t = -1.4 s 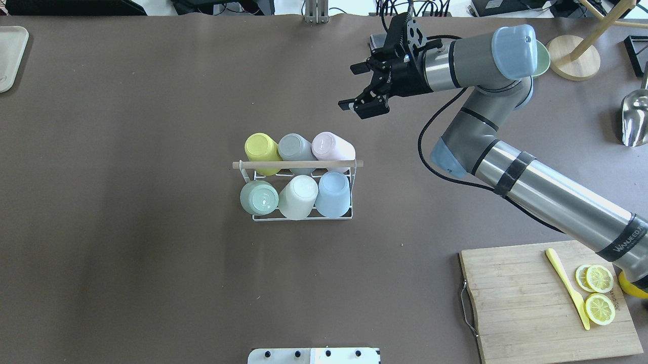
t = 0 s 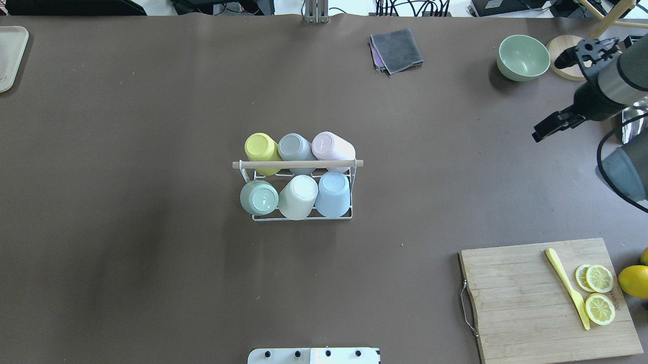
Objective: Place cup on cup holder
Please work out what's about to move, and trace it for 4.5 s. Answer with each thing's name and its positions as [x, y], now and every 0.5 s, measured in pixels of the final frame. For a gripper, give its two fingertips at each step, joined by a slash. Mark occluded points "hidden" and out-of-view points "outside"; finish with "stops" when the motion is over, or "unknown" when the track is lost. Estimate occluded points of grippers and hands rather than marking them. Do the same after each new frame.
robot's right gripper: [532, 138]/[564, 125] [629, 161]/outside outside outside outside outside outside outside outside outside

